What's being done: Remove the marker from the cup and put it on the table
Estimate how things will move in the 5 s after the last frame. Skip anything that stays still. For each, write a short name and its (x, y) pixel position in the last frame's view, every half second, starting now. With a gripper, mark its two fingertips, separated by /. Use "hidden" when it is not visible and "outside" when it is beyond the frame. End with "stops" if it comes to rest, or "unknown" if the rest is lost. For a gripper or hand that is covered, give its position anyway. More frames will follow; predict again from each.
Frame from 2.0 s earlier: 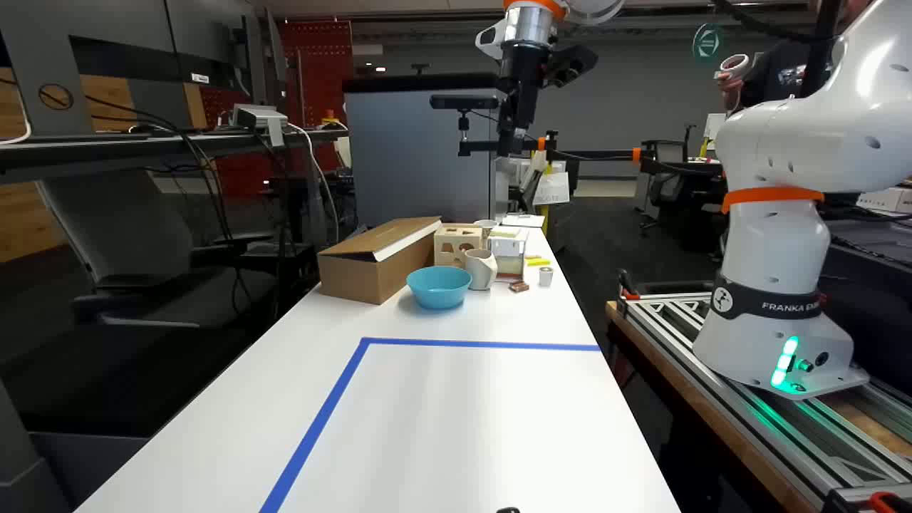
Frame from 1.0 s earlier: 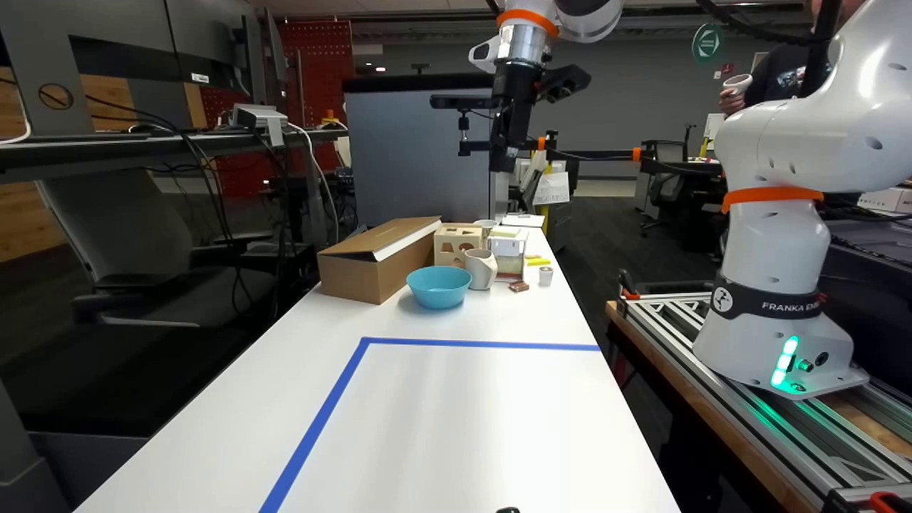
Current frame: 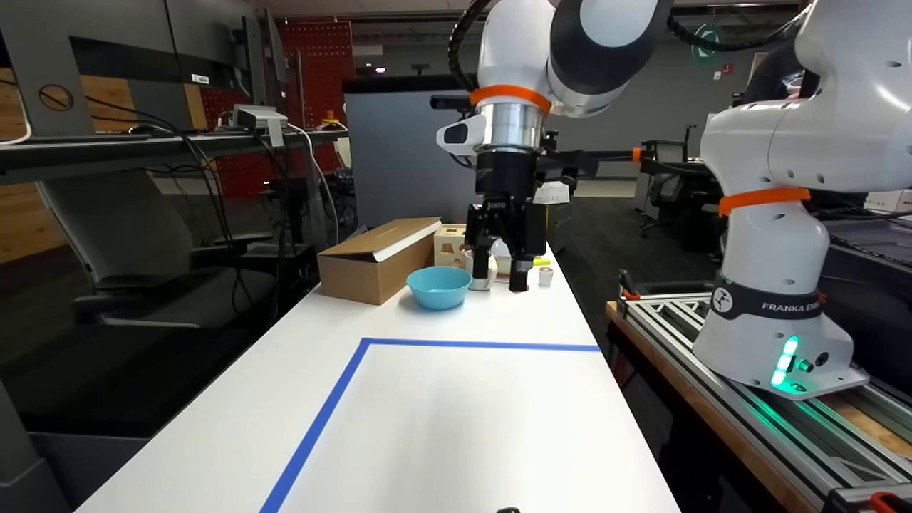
gripper: (480, 279)/(516, 291) (499, 347)/(555, 371) (491, 422)/(561, 462) (475, 497)/outside outside outside (455, 506)/outside (468, 495)/outside (480, 512)/outside outside outside

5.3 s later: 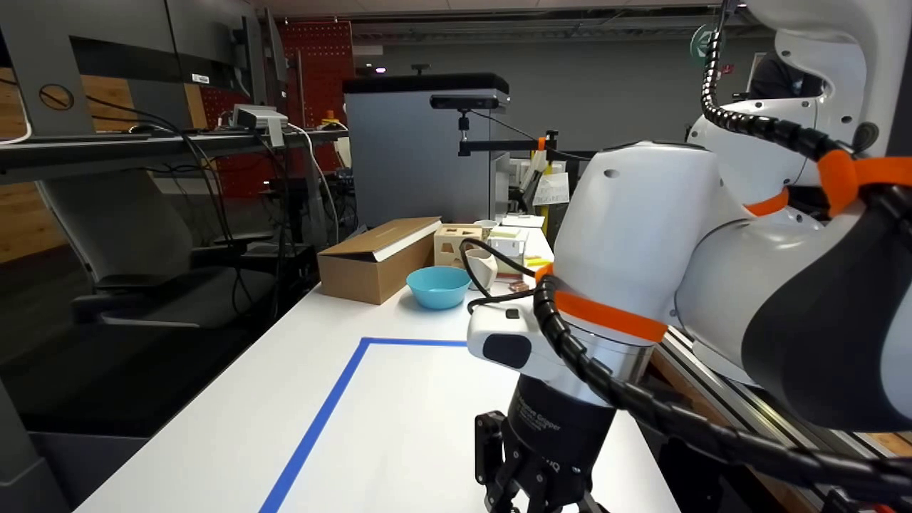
marker with orange cap: hidden hidden hidden hidden hidden hidden hidden (431, 480) (414, 390) (424, 386) (425, 397)
gripper: outside outside outside outside outside outside outside (438, 479)/(450, 496) (406, 373)/(413, 383) (427, 378)/(432, 387) (431, 403)/(435, 411)

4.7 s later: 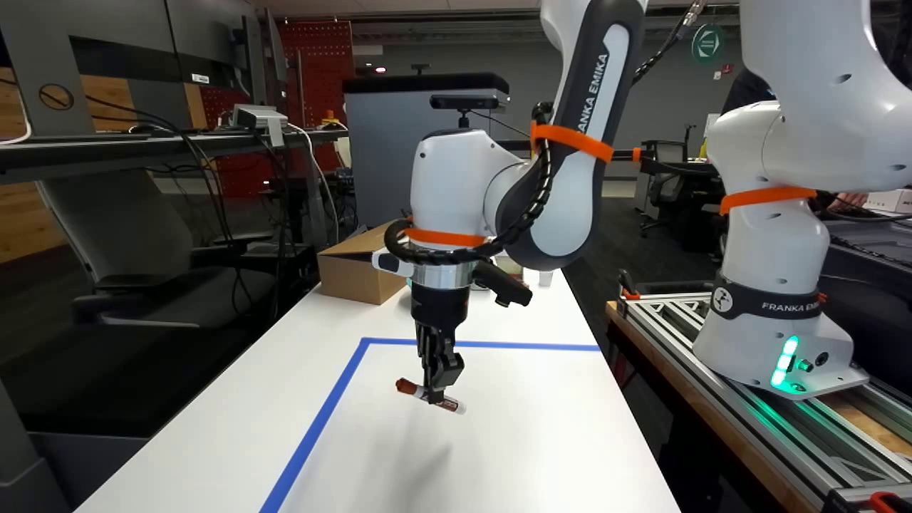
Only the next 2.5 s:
marker with orange cap: (430, 396) (421, 399) (411, 401) (404, 387) (400, 364) (396, 349)
gripper: (430, 391)/(435, 399) (431, 412)/(435, 422) (419, 403)/(434, 434) (417, 375)/(437, 413) (433, 330)/(454, 366) (447, 315)/(469, 350)

